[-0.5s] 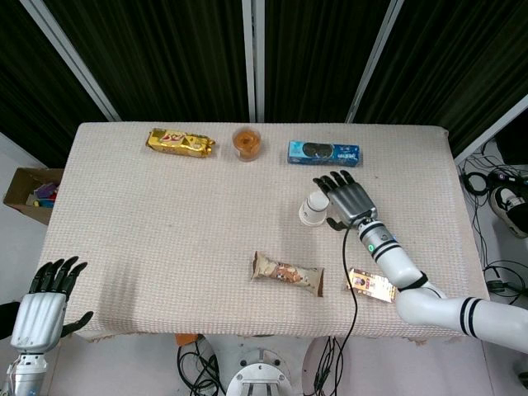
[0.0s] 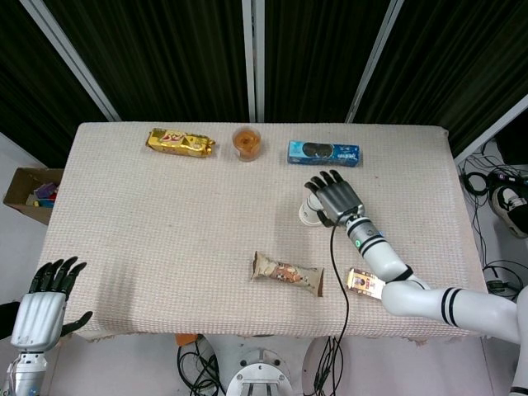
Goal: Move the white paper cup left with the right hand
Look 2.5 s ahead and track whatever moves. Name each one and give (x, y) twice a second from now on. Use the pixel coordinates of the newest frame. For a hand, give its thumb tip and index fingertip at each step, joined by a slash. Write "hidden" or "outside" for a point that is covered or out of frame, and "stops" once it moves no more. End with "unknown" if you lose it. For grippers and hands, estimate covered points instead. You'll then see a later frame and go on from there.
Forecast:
white paper cup: (314, 208) (314, 208) (310, 204) (294, 200) (284, 205) (285, 209)
right robot hand: (319, 212)/(305, 185) (319, 210)/(308, 189) (317, 208)/(304, 185) (301, 205)/(287, 183) (289, 209)/(276, 189) (289, 213)/(276, 194)

